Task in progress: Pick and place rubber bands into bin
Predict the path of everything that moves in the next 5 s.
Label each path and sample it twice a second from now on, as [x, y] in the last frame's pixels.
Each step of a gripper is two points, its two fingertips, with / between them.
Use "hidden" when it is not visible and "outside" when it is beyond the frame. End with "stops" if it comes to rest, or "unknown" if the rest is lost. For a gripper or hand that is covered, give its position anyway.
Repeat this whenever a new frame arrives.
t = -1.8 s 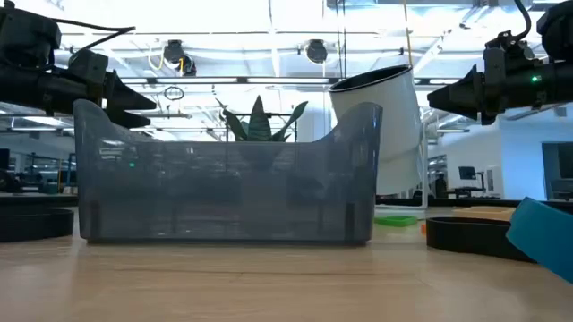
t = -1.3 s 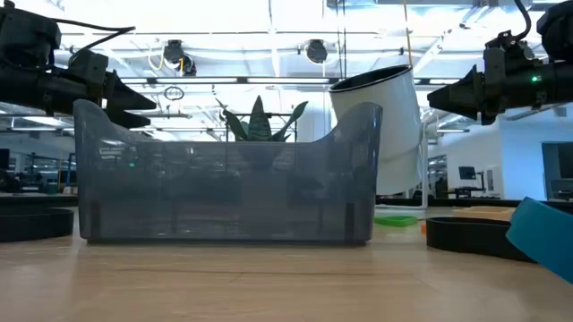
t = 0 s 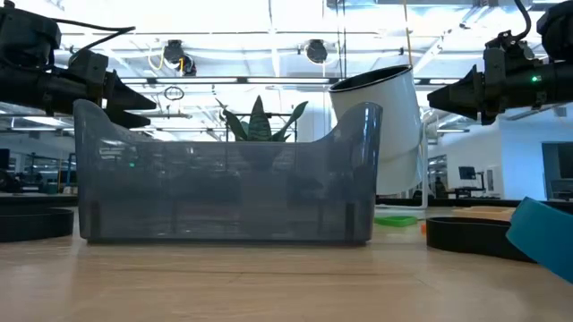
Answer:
robot's left gripper: [151, 121]/[156, 105] [151, 120]/[156, 105] [149, 119]/[156, 103] [158, 102]/[158, 82] [168, 77]/[167, 64] [159, 107]/[146, 100] [159, 139]/[132, 143] [164, 189]/[137, 193] [149, 217]/[131, 221] [147, 221]/[130, 225] [136, 224]/[135, 224]

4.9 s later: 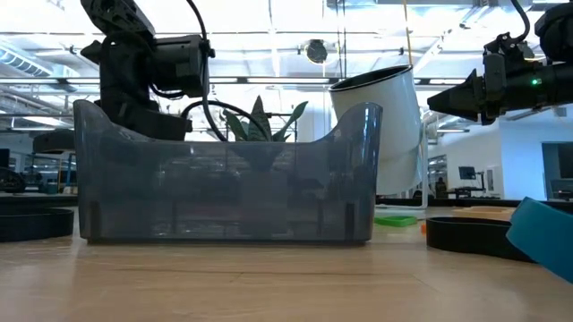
blue rubber band: hidden hidden hidden [227, 11] [219, 83] [204, 202] [192, 209] [192, 210] [195, 218] stops
robot's left gripper: [136, 224]/[135, 224] [155, 171]/[155, 171] outside outside [216, 80]/[216, 80] [186, 191]/[186, 191] [189, 199]/[189, 199] [197, 199]/[192, 198] [206, 181]/[188, 174] [248, 0]/outside outside

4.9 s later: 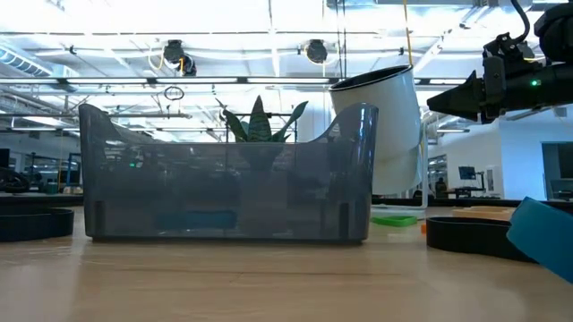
robot's left gripper: outside outside outside [168, 7]/outside [118, 66]/[110, 51] [90, 147]/[78, 137] [53, 194]/[35, 191] [28, 238]/[8, 244] [33, 238]/[32, 238] [93, 111]/[93, 110] outside

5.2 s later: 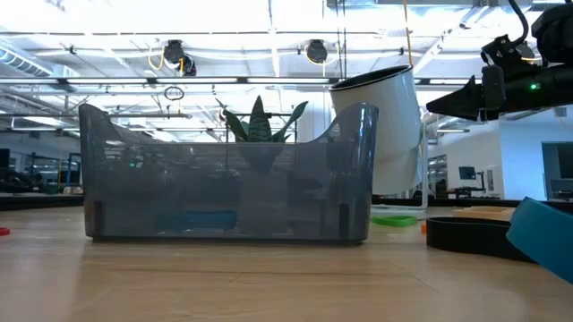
wide black rubber band: hidden [218, 25] [231, 118] [253, 187] [278, 213] [286, 224] stops
robot's left gripper: outside outside [270, 83]/[270, 81] [260, 148]/[261, 141] [259, 146]/[263, 122] [205, 30]/outside [77, 42]/[83, 21] [5, 126]/[24, 118] outside outside outside

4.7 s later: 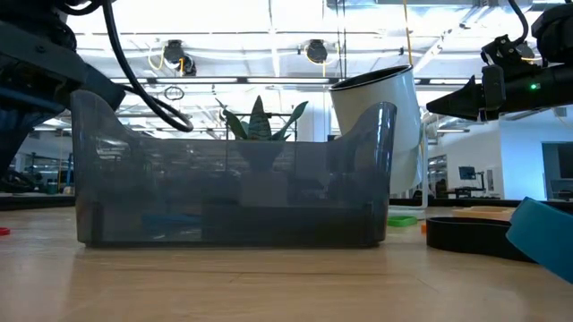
thin red rubber band: [4, 232] [4, 232] [4, 232] [4, 232] [5, 231] [40, 201] [126, 125] [211, 50] [239, 65] [227, 141] [217, 203]
robot's left gripper: outside outside outside outside outside [42, 160]/[42, 160] outside outside outside [234, 124]/[234, 124] [215, 172]/[215, 170]

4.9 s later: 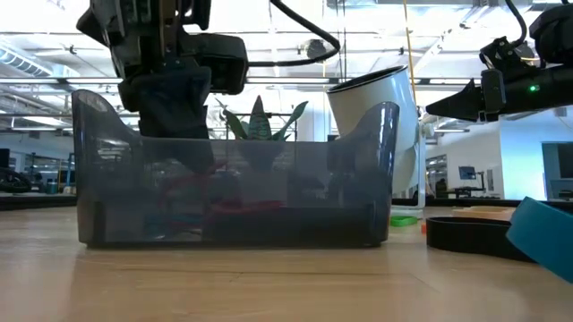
translucent gray plastic bin: [234, 184] [234, 184] [234, 184] [234, 184] [234, 184] [234, 184] [234, 184] [235, 184] [236, 184] [236, 184] [251, 184]
blue rubber band: [187, 224] [187, 224] [187, 224] [187, 224] [187, 224] [187, 224] [187, 224] [189, 224] [190, 224] [190, 224] [204, 224]
wide black rubber band: [288, 224] [288, 224] [288, 224] [288, 224] [288, 224] [288, 224] [288, 224] [290, 224] [291, 224] [291, 224] [305, 225]
thin red rubber band: [218, 201] [211, 210] [203, 219] [202, 219] [202, 219] [202, 219] [202, 219] [204, 219] [205, 219] [205, 219] [219, 219]
robot's left gripper: [214, 173]/[214, 171] [215, 172]/[216, 169] [236, 127]/[237, 95] [157, 36]/outside outside outside outside outside outside outside outside
robot's right gripper: [430, 110]/[432, 112] [430, 110]/[432, 112] [430, 110]/[432, 112] [430, 110]/[432, 112] [430, 111]/[432, 112] [429, 121]/[431, 121] stops

